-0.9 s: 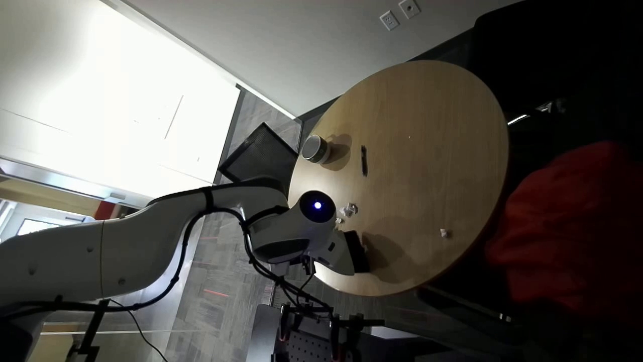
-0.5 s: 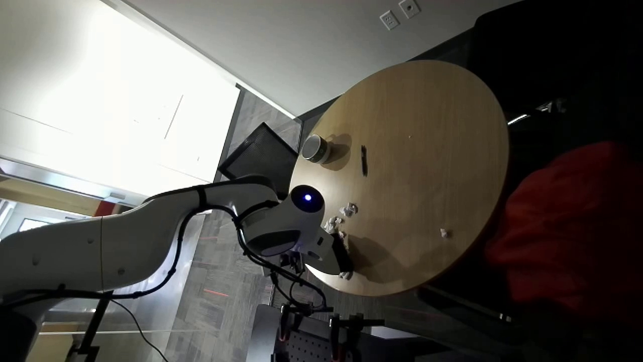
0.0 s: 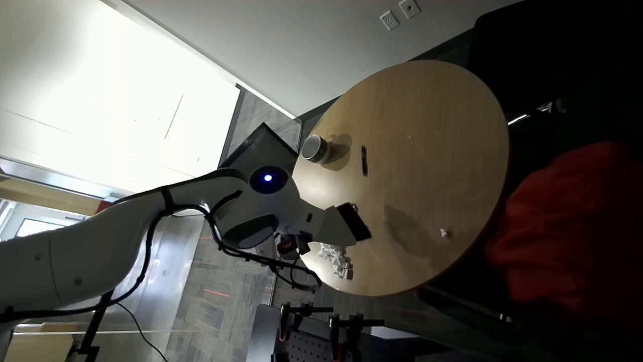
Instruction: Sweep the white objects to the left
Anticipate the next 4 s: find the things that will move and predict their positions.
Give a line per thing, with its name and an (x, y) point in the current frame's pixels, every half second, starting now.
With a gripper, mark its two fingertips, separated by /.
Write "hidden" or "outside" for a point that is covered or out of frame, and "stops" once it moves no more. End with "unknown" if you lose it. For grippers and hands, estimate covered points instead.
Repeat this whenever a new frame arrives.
white brush with black bristles: (336, 227) (346, 202) (336, 188) (326, 176) (321, 170) (322, 171) (322, 172) (326, 174) (328, 177)
gripper: (305, 247)/(300, 238) (318, 227)/(311, 218) (313, 224)/(306, 216) (293, 203)/(287, 197) (307, 192)/(302, 187) (308, 193)/(303, 189) (302, 194)/(298, 190) (310, 194)/(306, 191) (315, 199)/(310, 195)

